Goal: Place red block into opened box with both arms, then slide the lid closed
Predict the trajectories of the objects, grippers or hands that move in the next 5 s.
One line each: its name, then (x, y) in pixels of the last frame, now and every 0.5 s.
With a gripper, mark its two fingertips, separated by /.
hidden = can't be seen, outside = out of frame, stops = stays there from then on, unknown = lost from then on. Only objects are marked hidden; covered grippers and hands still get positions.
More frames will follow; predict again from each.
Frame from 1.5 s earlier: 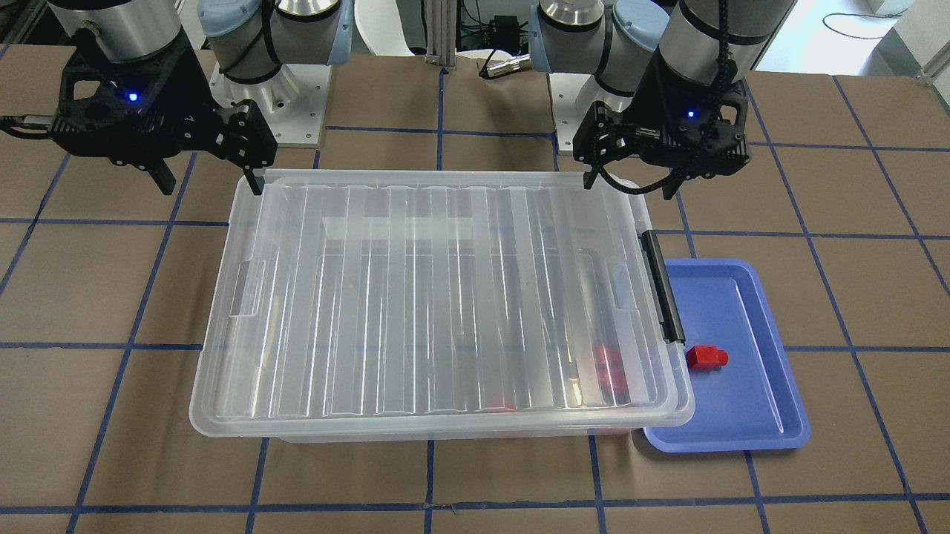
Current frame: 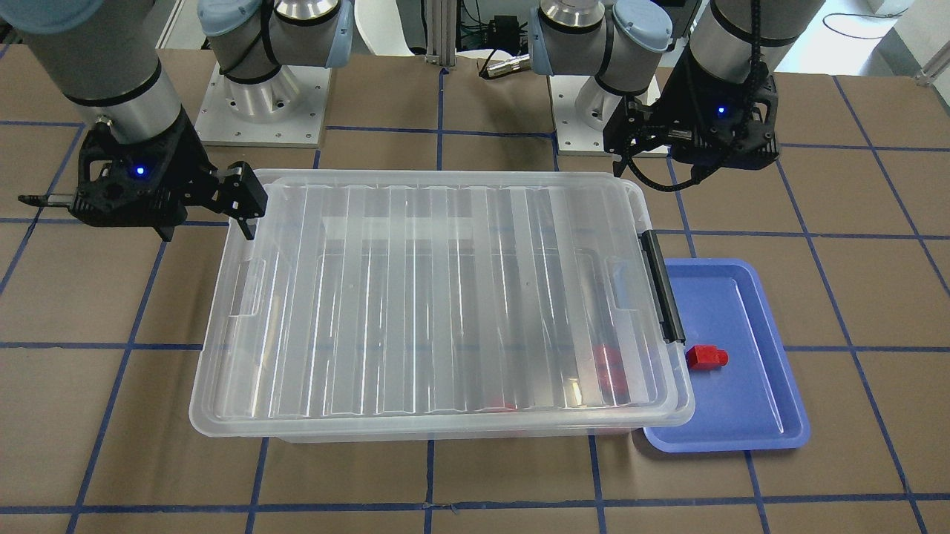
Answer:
clear plastic lid: (442, 298) (442, 298) (442, 298) (427, 298) (409, 298) (386, 297) (364, 297) (340, 296) (315, 294) (301, 293) (293, 293)
red block: (707, 357) (707, 357) (707, 357) (707, 357) (707, 357) (707, 357) (707, 357) (707, 357) (707, 357) (717, 349) (735, 335)
robot's left gripper: (690, 180)/(619, 173) (704, 189)/(635, 185) (754, 211)/(689, 218) (786, 249)/(737, 273) (776, 280)/(744, 316) (753, 295)/(733, 339) (734, 310)/(716, 354) (725, 327)/(707, 370) (719, 335)/(702, 378) (713, 345)/(702, 372) (733, 347)/(725, 363)
robot's right gripper: (250, 233)/(175, 234) (241, 284)/(173, 283) (241, 297)/(174, 297) (232, 304)/(165, 303) (207, 305)/(140, 305) (175, 302)/(107, 303) (156, 301)/(87, 302) (129, 298)/(59, 300) (103, 293)/(32, 294) (85, 289)/(13, 291) (75, 288)/(3, 290)

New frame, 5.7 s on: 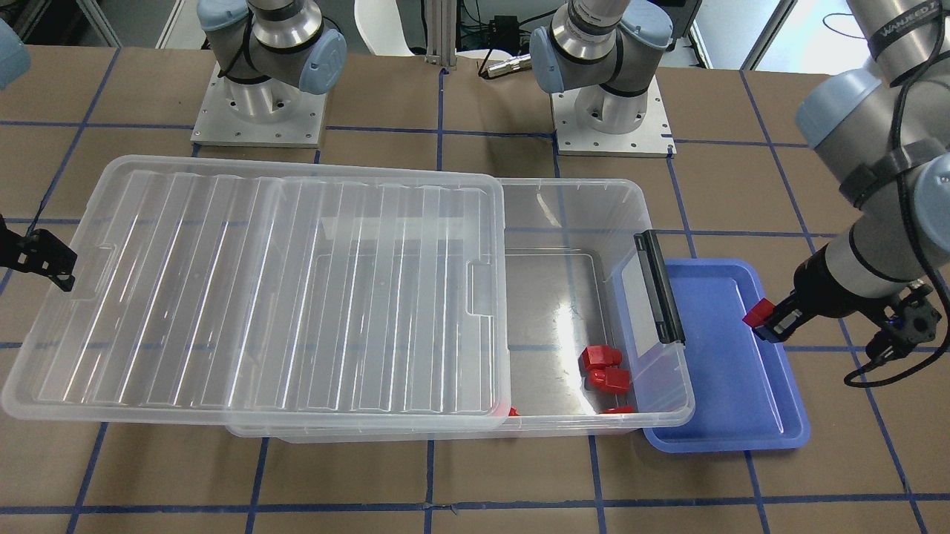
red block: (760, 314) (682, 293) (634, 297) (591, 304) (577, 317) (569, 328) (563, 336) (558, 345) stops
robot's left gripper: (765, 311)/(749, 324) (681, 283)/(659, 291) (614, 279)/(592, 284) (597, 298)/(575, 301) (579, 311)/(558, 313) (573, 328)/(553, 330) (569, 341)/(550, 343) (569, 343)/(545, 345) (588, 338)/(536, 342) (607, 319)/(550, 323) (651, 265)/(586, 271)
robot's right gripper: (65, 283)/outside (44, 243)/outside (35, 159)/outside (88, 156)/(6, 152) (202, 192)/(124, 184) (232, 205)/(155, 196) stops

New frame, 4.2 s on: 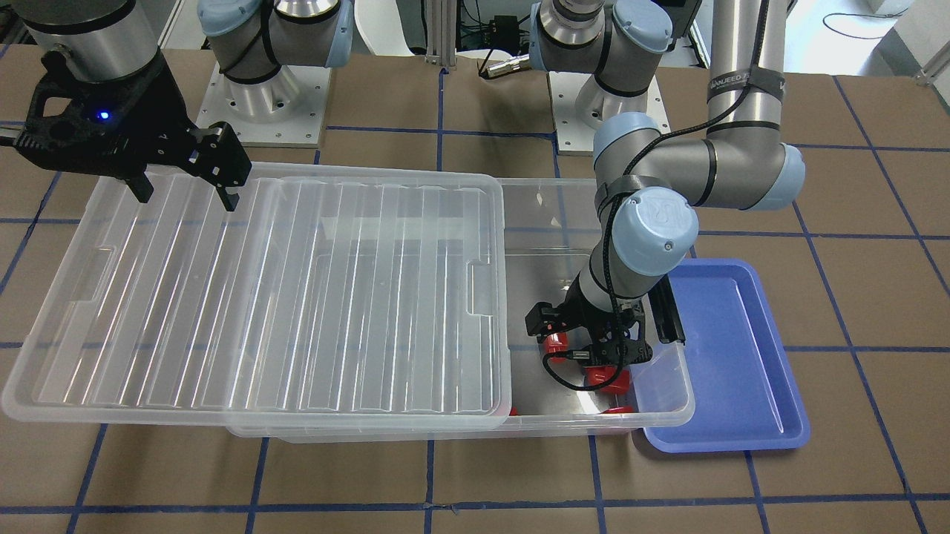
clear plastic lid: (282, 292) (282, 292) (282, 292) (282, 292) (282, 292) (282, 292) (282, 292) (286, 292) (299, 293) (322, 295) (363, 297)
robot's left gripper: (593, 334)/(540, 338) (618, 306)/(558, 310) (665, 222)/(596, 229) (670, 171)/(602, 178) (692, 169)/(622, 173) (705, 165)/(636, 168) (699, 166)/(632, 169) (690, 172)/(623, 175) stops
robot's right gripper: (231, 205)/(152, 197) (231, 205)/(152, 197) (225, 205)/(146, 197) (146, 200)/(61, 194) (29, 188)/outside outside (21, 241)/outside (46, 261)/outside (74, 270)/(9, 271) (105, 277)/(40, 278) (147, 285)/(82, 284)

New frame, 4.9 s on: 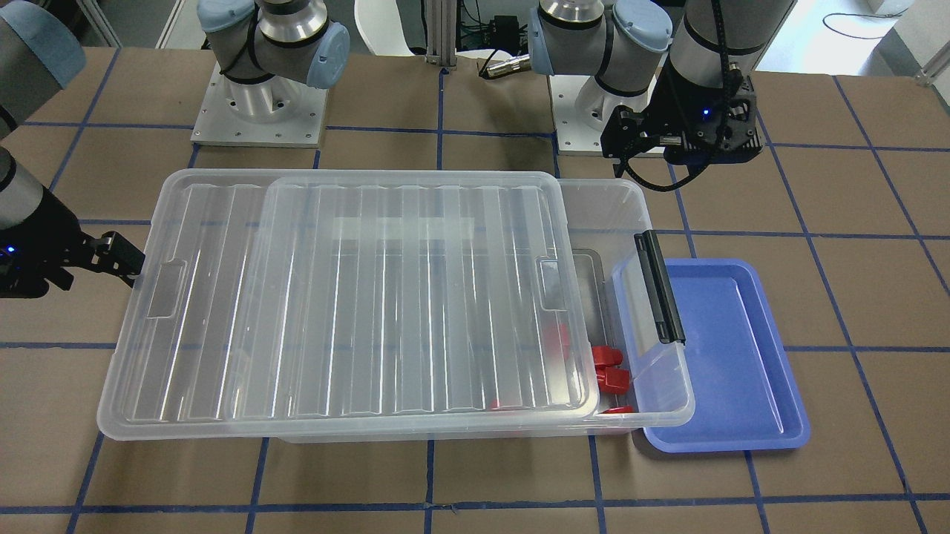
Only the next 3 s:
clear plastic lid: (356, 297) (388, 297) (419, 298) (444, 298) stops
robot's right gripper: (137, 284)/(72, 283) (183, 290)/(119, 287) (214, 294)/(149, 291) (201, 299)/(133, 297) (158, 242)/(76, 239) (202, 202)/(119, 197) (247, 207)/(164, 203)

